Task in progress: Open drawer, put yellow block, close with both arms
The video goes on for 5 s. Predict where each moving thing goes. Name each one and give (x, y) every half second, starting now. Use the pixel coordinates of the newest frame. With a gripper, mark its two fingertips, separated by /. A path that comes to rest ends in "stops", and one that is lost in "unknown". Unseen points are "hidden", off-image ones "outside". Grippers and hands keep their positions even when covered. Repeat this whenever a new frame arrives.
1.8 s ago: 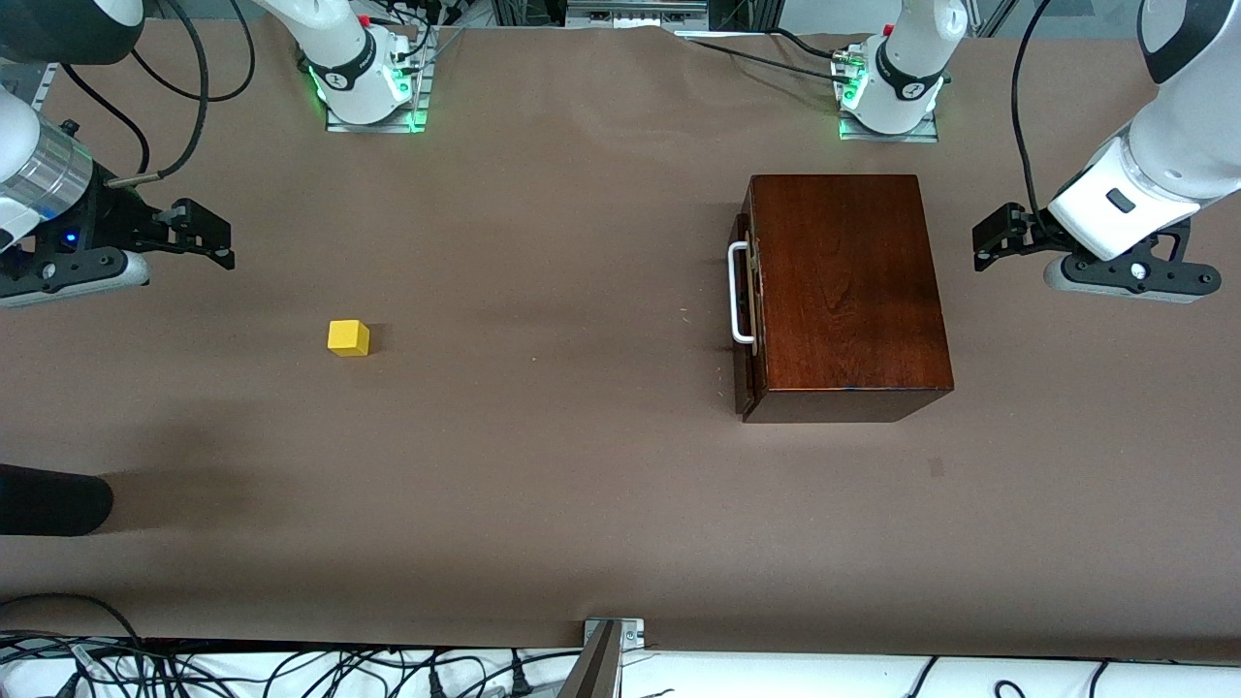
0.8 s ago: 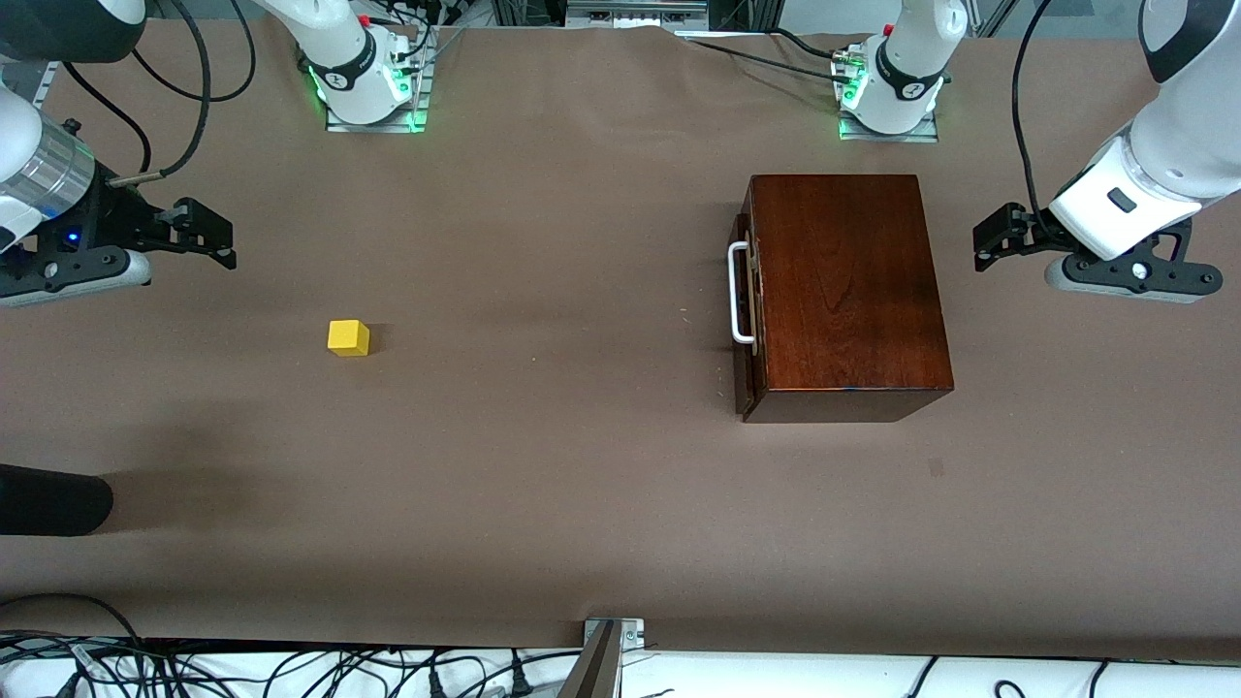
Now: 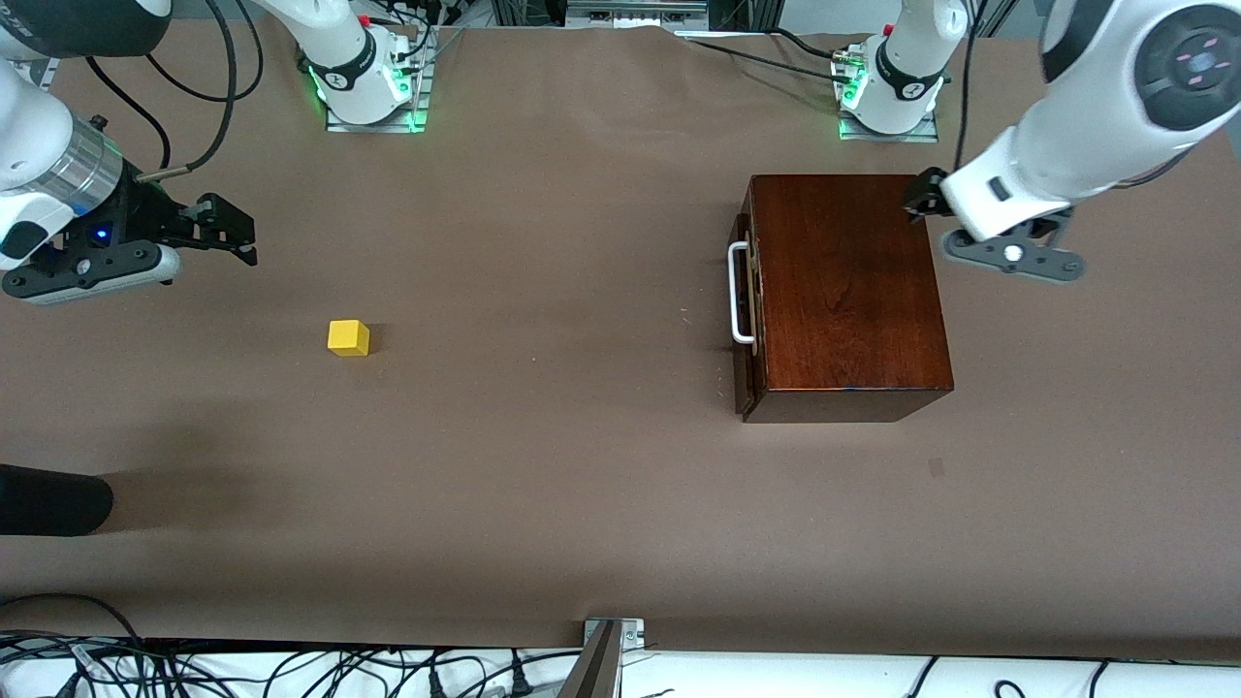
wooden drawer with white handle: (830, 293) (830, 293) (830, 293) (830, 293) (825, 293) (819, 293) (810, 293) (793, 293) (783, 293) (775, 293) (770, 293)
robot's left gripper: (924, 212)/(999, 228) (801, 232)/(868, 245) (705, 266)/(764, 266) (695, 281)/(752, 279) (684, 285)/(739, 284) (677, 290)/(729, 286) (650, 292)/(702, 288) (634, 291)/(687, 288) (626, 288)/(678, 285) (622, 272)/(673, 269) (608, 258)/(661, 254)
robot's right gripper: (173, 277)/(250, 260) (170, 277)/(248, 260) (169, 277)/(247, 260) (167, 277)/(245, 261) (166, 277)/(244, 261) (166, 277)/(244, 261) (165, 277)/(244, 261) (165, 277)/(243, 261) (165, 278)/(243, 262) (155, 292)/(235, 276) (163, 302)/(242, 287)

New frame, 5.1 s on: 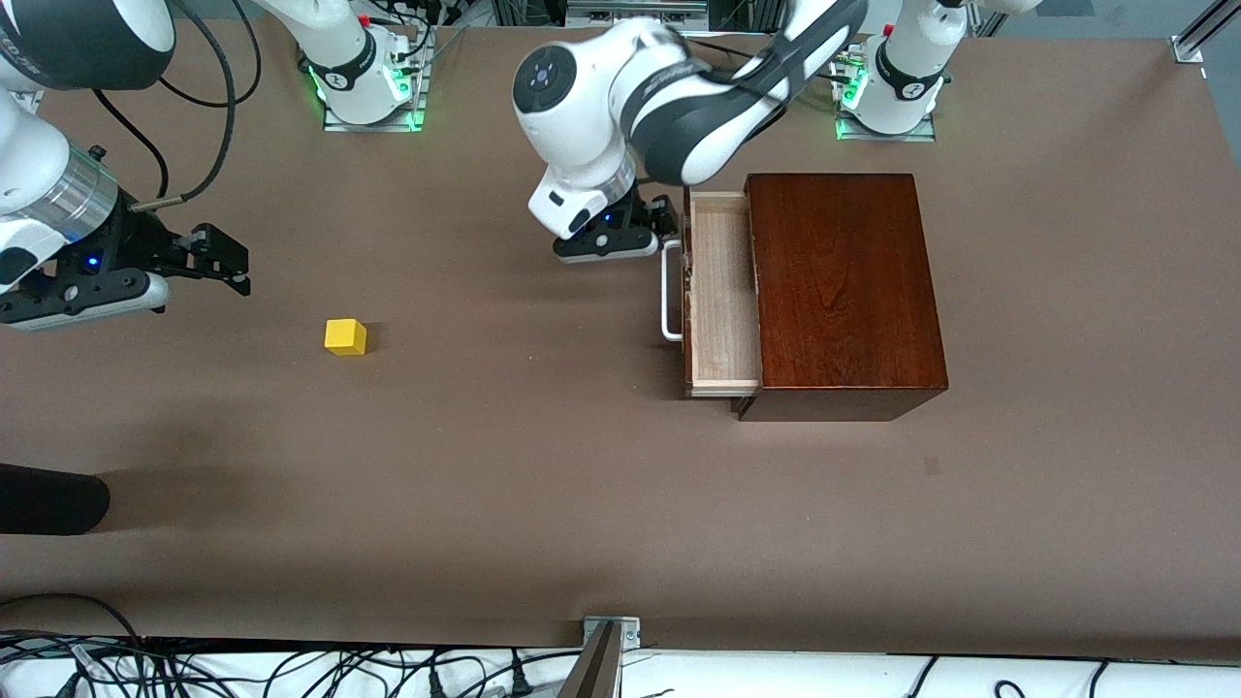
yellow block: (347, 337) (347, 337) (347, 337) (347, 337) (347, 339) (344, 343) (354, 354) (449, 320) (602, 268) (712, 235) (713, 250)
robot's left gripper: (607, 241)/(664, 236) (756, 236)/(829, 229) (945, 293)/(1023, 297) (1009, 278)/(1087, 284) (1008, 273)/(1087, 278) stops
robot's right gripper: (166, 306)/(244, 290) (221, 339)/(288, 323) (278, 360)/(336, 350) (308, 345)/(359, 340) (320, 345)/(367, 340) (330, 350)/(359, 347) (337, 364)/(368, 359) (423, 350)/(456, 333) (609, 286)/(631, 260) (717, 255)/(728, 229) (722, 272)/(726, 246)

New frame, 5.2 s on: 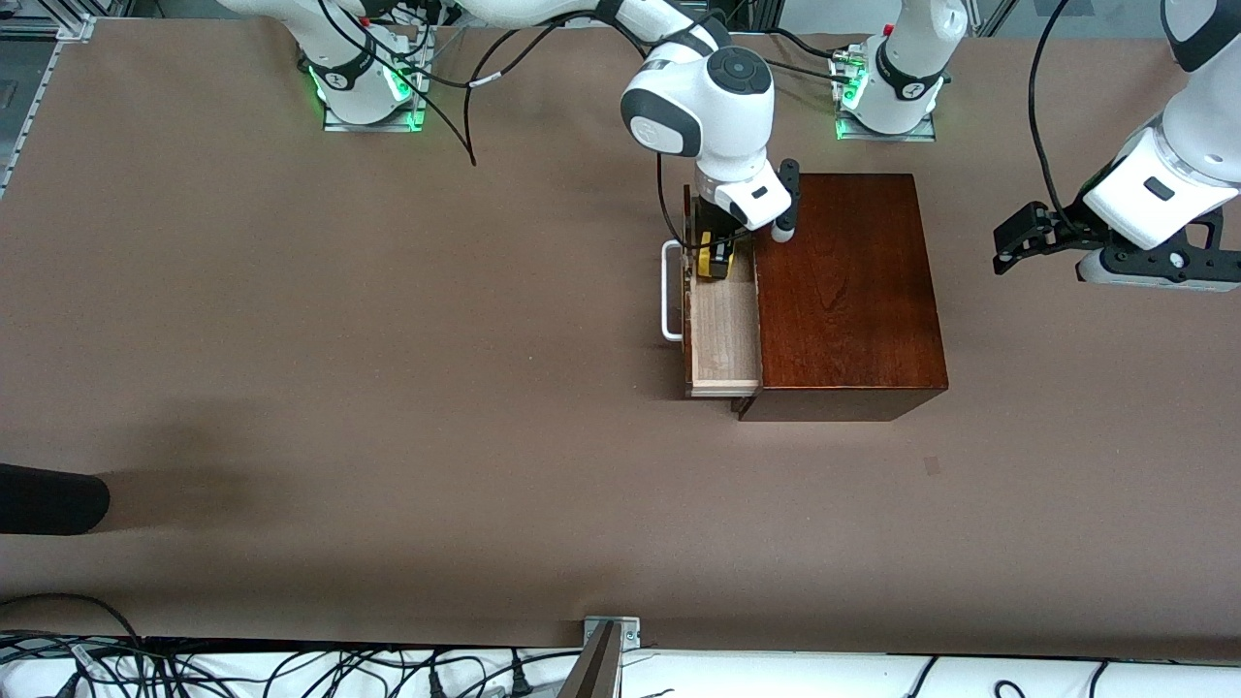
robot's left gripper: (1002, 263)/(1081, 269) (1000, 260)/(1079, 267) (999, 260)/(1078, 266) (998, 260)/(1077, 267) (969, 238)/(1045, 248) (861, 218)/(919, 262) (760, 215)/(791, 276) (702, 177)/(724, 241) (664, 215)/(661, 276) (655, 243)/(647, 297) (667, 252)/(659, 305)
robot's right gripper: (719, 276)/(722, 250) (716, 282)/(719, 256) (715, 294)/(721, 249) (698, 307)/(716, 256) (386, 380)/(452, 330) (222, 293)/(297, 261) (162, 279)/(239, 256) (146, 261)/(225, 244) (158, 262)/(235, 251) stops

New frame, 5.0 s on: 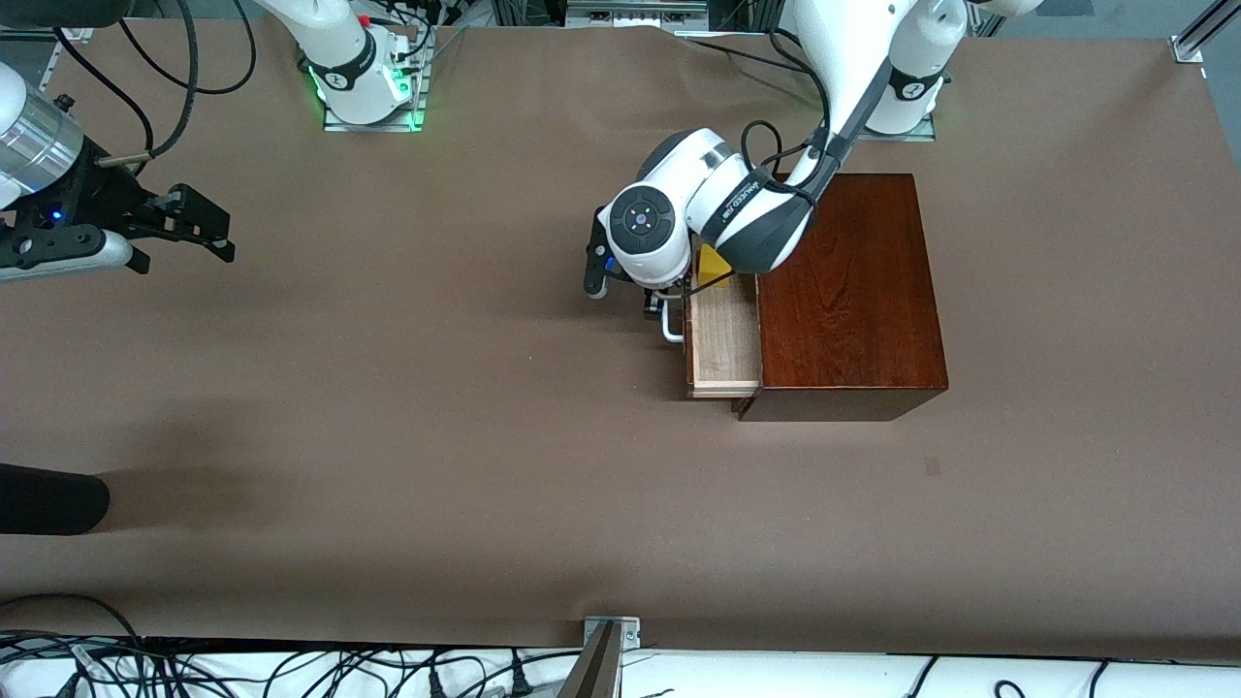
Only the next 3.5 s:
wooden drawer with white handle: (770, 293) (790, 293) (823, 293) stops
robot's left gripper: (667, 252)/(659, 305) (684, 254)/(675, 307) (724, 253)/(717, 307) (736, 254)/(729, 308) (764, 270)/(763, 332) (893, 322)/(919, 392) (969, 339)/(1026, 400) (1016, 313)/(1094, 334)

